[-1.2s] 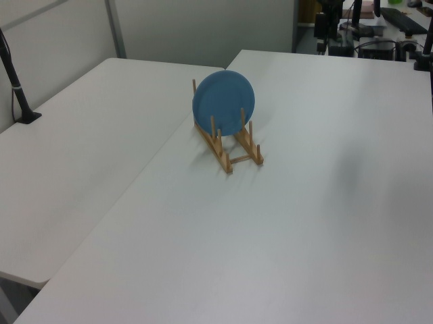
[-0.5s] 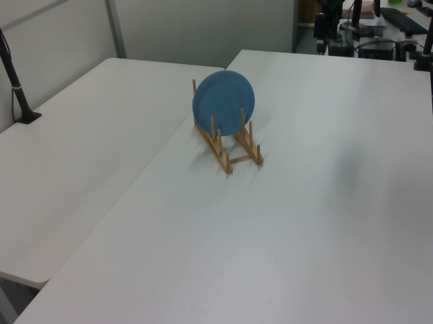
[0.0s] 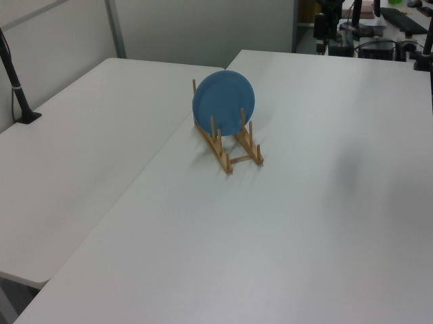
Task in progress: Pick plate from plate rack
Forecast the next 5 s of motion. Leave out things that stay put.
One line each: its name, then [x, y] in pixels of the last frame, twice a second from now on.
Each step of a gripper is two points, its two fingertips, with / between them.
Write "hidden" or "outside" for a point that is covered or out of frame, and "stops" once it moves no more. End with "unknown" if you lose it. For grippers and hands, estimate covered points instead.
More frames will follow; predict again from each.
blue plate: [223, 103] [223, 103] [223, 103] [223, 103] [223, 103] [223, 102] [221, 95] [220, 80] [219, 71] [238, 89] [293, 123]
gripper: [331, 39]/[321, 52] [323, 45]/[312, 58] [289, 52]/[280, 66] [255, 52]/[249, 69] [244, 71]/[239, 82] [241, 72]/[238, 78] [239, 71]/[238, 73] [240, 51]/[239, 53] [240, 49]/[239, 50] [252, 68]/[251, 69] [295, 97]/[295, 98]

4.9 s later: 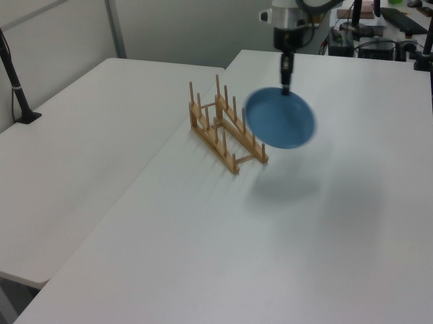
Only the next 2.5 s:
blue plate: [280, 117] [329, 141] [336, 164] [334, 167] stops
gripper: [284, 93]/[283, 94] [316, 119]/[316, 119] [322, 144]/[323, 145] [313, 142]/[317, 145] [306, 87]/[308, 99] [316, 55]/[309, 69]

